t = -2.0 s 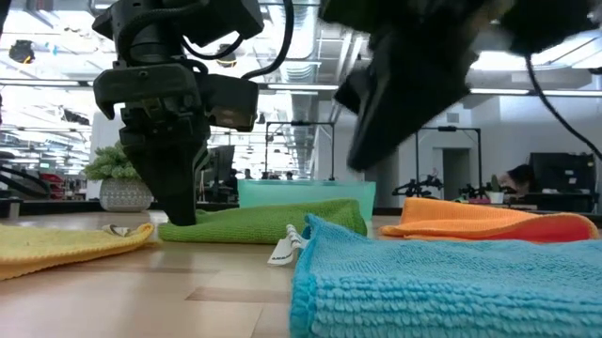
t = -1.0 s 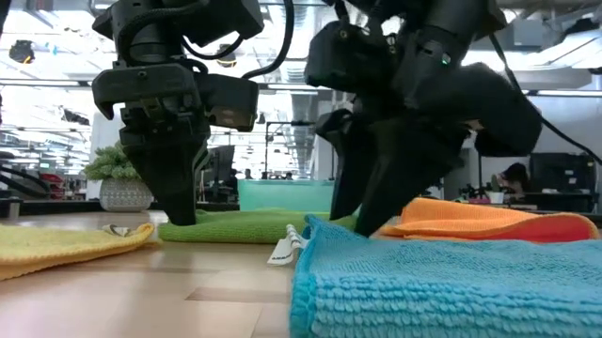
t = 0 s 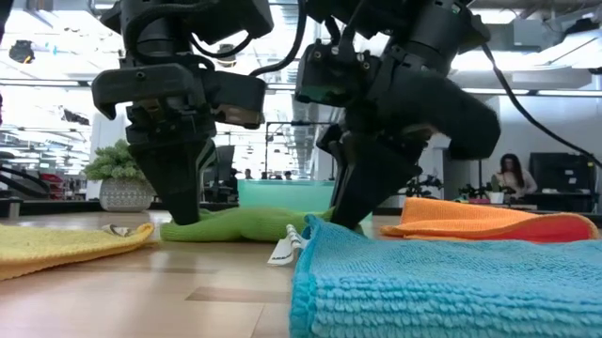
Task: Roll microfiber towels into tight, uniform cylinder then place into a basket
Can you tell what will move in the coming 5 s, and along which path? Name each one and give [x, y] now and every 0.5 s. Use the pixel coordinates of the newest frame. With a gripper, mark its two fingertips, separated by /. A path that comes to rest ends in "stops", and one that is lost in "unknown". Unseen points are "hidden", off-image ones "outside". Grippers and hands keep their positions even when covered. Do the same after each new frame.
green microfiber towel: [265, 225] [261, 222] [257, 218] [258, 219] [260, 221] [260, 221] [260, 221] [262, 222] [264, 225] [264, 224] [257, 216]
robot's left gripper: [188, 233]/[188, 233] [187, 206]/[187, 206] [176, 192]/[176, 192] [201, 192]/[191, 195] [210, 187]/[198, 193] [191, 158]/[164, 163] [211, 187]/[189, 194] [203, 232]/[181, 243] [199, 238]/[188, 246] [175, 236]/[175, 236] [149, 216]/[149, 216]
robot's right gripper: [336, 236]/[335, 236] [339, 238]/[338, 237] [339, 238]/[338, 237] [344, 240]/[343, 239] [346, 240]/[345, 240] [343, 239]/[343, 239] [343, 239]/[343, 239] [342, 238]/[341, 238] [342, 238]/[341, 238] [343, 233]/[343, 233] [333, 195]/[333, 195]

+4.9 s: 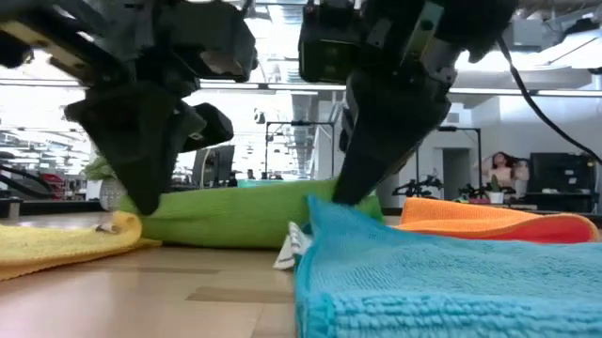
green microfiber towel: [256, 217] [262, 214] [259, 203] [256, 192] [254, 197] [251, 207] [250, 214] [251, 220] stops
robot's left gripper: [144, 215]/[144, 215] [183, 207]/[183, 207] [203, 194]/[203, 194] [179, 175]/[179, 175] [190, 187]/[190, 187] [168, 178]/[168, 178] [170, 206]/[170, 205] [164, 231]/[164, 230] [167, 235]/[167, 235] stops
robot's right gripper: [342, 203]/[342, 204] [333, 207]/[333, 208] [331, 204]/[331, 204] [324, 158]/[325, 159] [330, 182]/[331, 183] [324, 185]/[325, 186] [319, 198]/[320, 199] [315, 199]/[316, 200] [317, 237]/[319, 238] [309, 228]/[324, 241] [322, 196]/[336, 209]

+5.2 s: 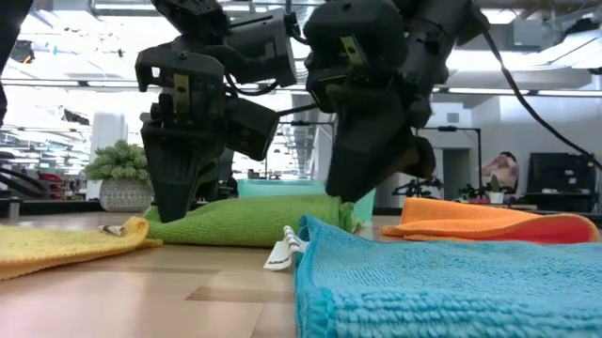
robot's left gripper: [165, 235]/[165, 235] [171, 237]/[170, 235] [171, 238]/[169, 233] [180, 235]/[178, 230] [195, 232]/[193, 226] [203, 213]/[197, 202] [194, 150]/[163, 135] [194, 194]/[165, 187] [196, 200]/[164, 194] [184, 246]/[156, 241] [183, 248]/[161, 244]
robot's right gripper: [330, 194]/[342, 205] [323, 147]/[333, 162] [279, 176]/[292, 192] [304, 220]/[312, 227] [309, 237]/[310, 238] [310, 238]/[311, 239] [314, 240]/[316, 242] [315, 241]/[317, 243] [316, 242]/[318, 243] [313, 240]/[315, 242] [313, 225]/[314, 226]

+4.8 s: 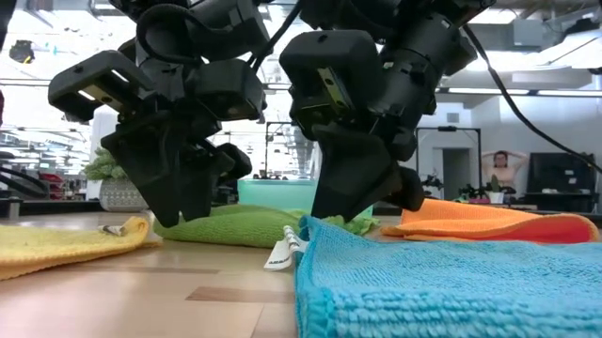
robot's left gripper: [184, 248]/[157, 242] [181, 248]/[172, 247] [180, 248]/[175, 248] [179, 248]/[174, 248] [180, 248]/[175, 248] [180, 249]/[175, 248] [182, 249]/[177, 248] [184, 249]/[180, 248] [189, 246]/[187, 244] [194, 245]/[188, 243] [202, 235]/[192, 230]
robot's right gripper: [313, 235]/[315, 237] [320, 198]/[322, 200] [327, 196]/[328, 198] [314, 190]/[317, 193] [297, 177]/[309, 195] [310, 121]/[318, 150] [316, 186]/[319, 196] [300, 205]/[305, 213] [308, 245]/[318, 249] [315, 251]/[321, 251] [316, 251]/[318, 251]

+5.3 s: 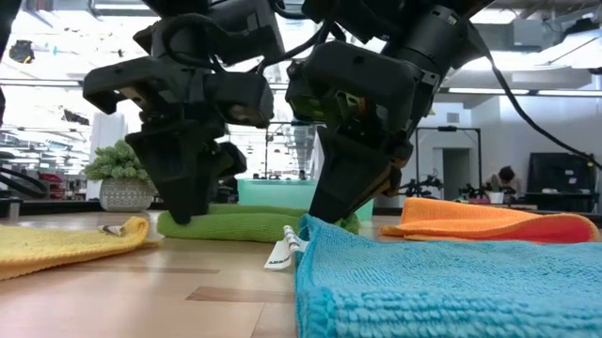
green microfiber towel: [259, 223] [257, 223] [256, 222] [256, 222] [256, 222] [262, 223] [258, 226] [249, 216] [255, 215] [262, 214] [263, 207]
robot's left gripper: [190, 227]/[177, 223] [170, 208]/[156, 204] [163, 207]/[141, 198] [148, 205]/[105, 203] [190, 206]/[160, 217] [209, 230]/[188, 243] [174, 244]/[173, 245] [164, 210]/[163, 209] [187, 211]/[187, 210] [195, 207]/[195, 206] [203, 210]/[203, 209]
robot's right gripper: [315, 251]/[316, 251] [318, 252]/[319, 253] [318, 253]/[319, 253] [319, 253]/[320, 253] [320, 254]/[320, 254] [318, 253]/[319, 253] [319, 244]/[319, 244] [309, 207]/[310, 208] [294, 203]/[295, 204] [288, 205]/[288, 205] [301, 188]/[301, 188]

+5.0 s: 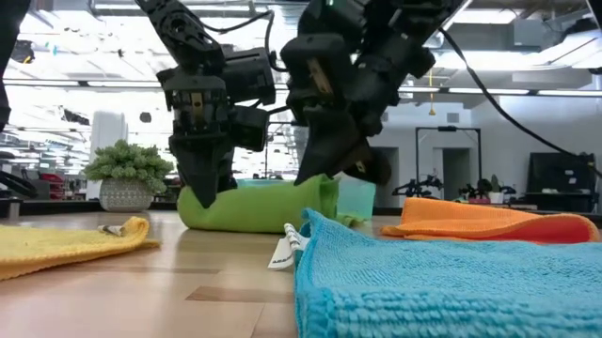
green microfiber towel: [263, 207] [263, 210] [268, 209] [275, 210] [280, 210] [280, 210] [275, 210] stops
robot's left gripper: [203, 210]/[203, 209] [208, 212]/[208, 211] [213, 201]/[213, 201] [222, 213]/[223, 212] [229, 217]/[229, 216] [228, 218]/[229, 217] [222, 220]/[223, 219] stops
robot's right gripper: [301, 188]/[301, 188] [301, 197]/[302, 197] [299, 193]/[299, 194] [307, 209]/[308, 209] [309, 209]/[310, 210] [306, 208]/[315, 214] [319, 202]/[330, 206] [303, 145]/[309, 149] [292, 172]/[295, 173] [302, 196]/[299, 192] [300, 214]/[299, 206]

